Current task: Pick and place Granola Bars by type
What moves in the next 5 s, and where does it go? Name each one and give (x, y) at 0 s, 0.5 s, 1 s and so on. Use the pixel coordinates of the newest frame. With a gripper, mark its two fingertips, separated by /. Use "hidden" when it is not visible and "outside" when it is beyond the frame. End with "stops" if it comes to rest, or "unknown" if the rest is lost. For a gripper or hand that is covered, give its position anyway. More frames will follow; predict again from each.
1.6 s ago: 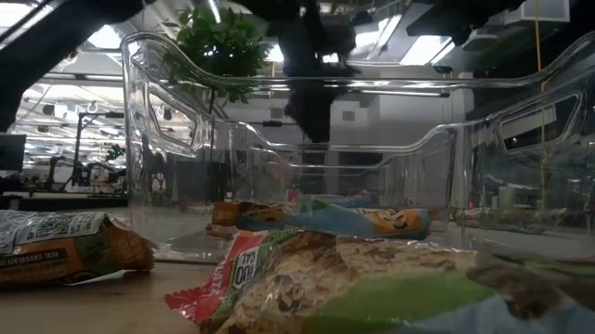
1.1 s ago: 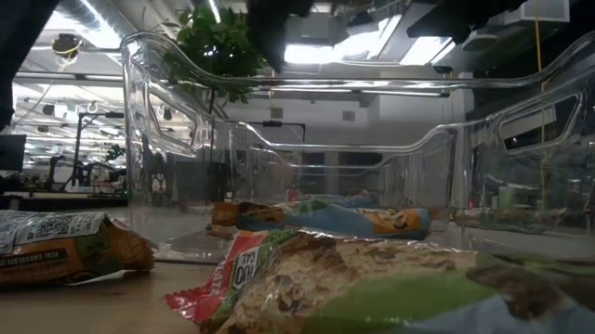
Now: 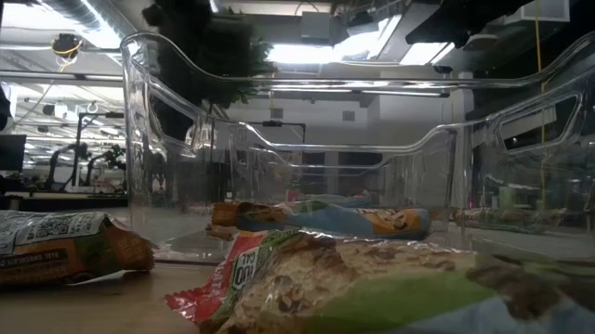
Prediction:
robot's left gripper: (179, 162)/(177, 161) (214, 167)/(209, 172) (219, 183)/(211, 190) (216, 197)/(207, 204) (219, 199)/(212, 207) (219, 205)/(213, 211) (212, 211)/(204, 216) (214, 194)/(207, 200) (212, 186)/(206, 192) (215, 186)/(208, 192) (218, 199)/(211, 206)

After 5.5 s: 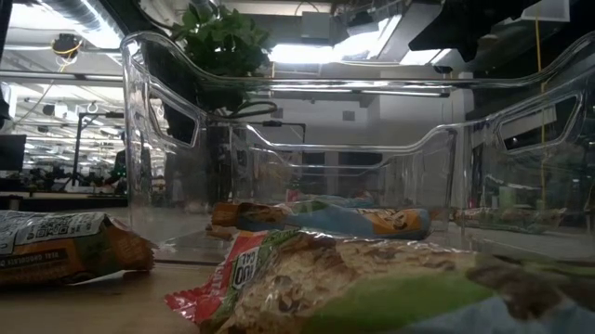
red and white granola bar: (205, 207) (205, 207) (205, 207) (205, 207) (205, 207) (205, 207) (205, 207) (205, 207) (204, 192) (203, 154) (203, 116)
robot's left gripper: (220, 201)/(213, 207) (220, 206)/(213, 212) (216, 209)/(209, 215) (219, 188)/(214, 194) (218, 181)/(213, 187) (222, 161)/(215, 167) (224, 190)/(211, 200) (223, 202)/(211, 213) (218, 207)/(212, 213) (218, 190)/(216, 193) (220, 142)/(219, 144)

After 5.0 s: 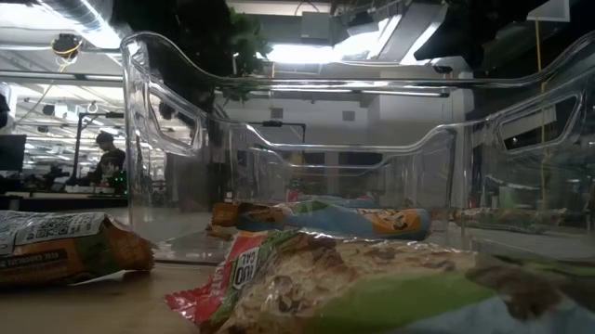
red and white granola bar: (203, 116) hidden hidden hidden (329, 87) (330, 153) (311, 189) stops
robot's left gripper: (220, 142)/(219, 144) (250, 47)/(251, 46) outside outside (352, 62)/(353, 58) (348, 146)/(348, 145) (320, 191)/(320, 190) (320, 184)/(322, 183) (341, 110)/(345, 104) (324, 4)/outside outside

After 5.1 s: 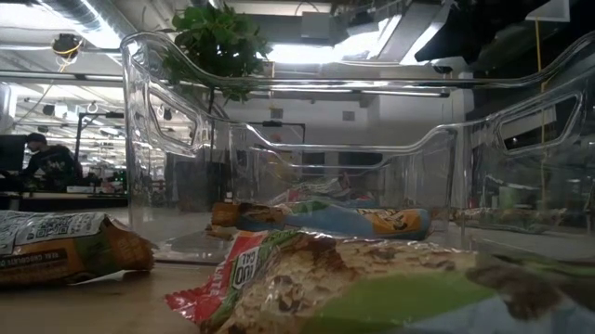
orange-ended granola bar: (51, 248) (51, 248) (51, 248) (51, 248) (52, 247) (54, 238) (46, 208) hidden hidden hidden hidden

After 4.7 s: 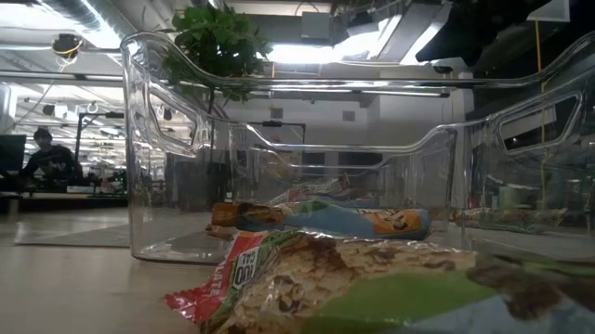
orange-ended granola bar: hidden hidden (344, 85) (324, 176) (324, 194) (314, 205) (307, 210) stops
clear plastic bin: (358, 167) (358, 167) (358, 167) (326, 169) stops
blue and orange granola bar: (323, 221) (323, 221) (323, 221) (286, 218) stops
robot's left gripper: outside outside (314, 118)/(315, 106) (286, 200)/(287, 194) (292, 179)/(293, 161) (338, 24)/outside outside outside outside outside (324, 189)/(293, 173)

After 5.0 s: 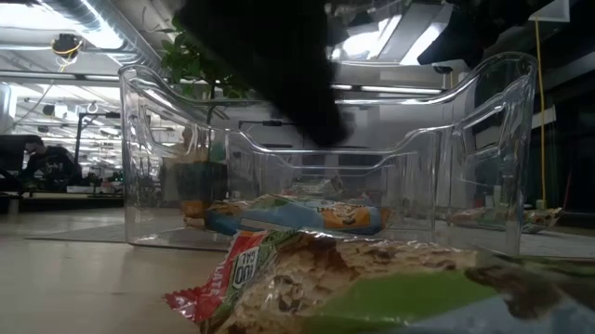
orange-ended granola bar: (307, 210) (307, 210) (307, 176) (310, 206) (311, 218) stops
red-ended green granola bar: (400, 289) (400, 289) (400, 302) (460, 268) hidden hidden hidden hidden (318, 13) (329, 56) (340, 121)
clear plastic bin: (326, 169) (326, 169) (339, 160) (331, 166) stops
blue and orange granola bar: (286, 218) (286, 218) (290, 212) (297, 225) (299, 230) stops
robot's left gripper: (324, 189)/(293, 173) (292, 265)/(256, 299) (284, 326)/outside (307, 324)/outside (399, 237)/(399, 237) outside outside outside outside (304, 34)/(304, 34) (316, 102)/(316, 102)

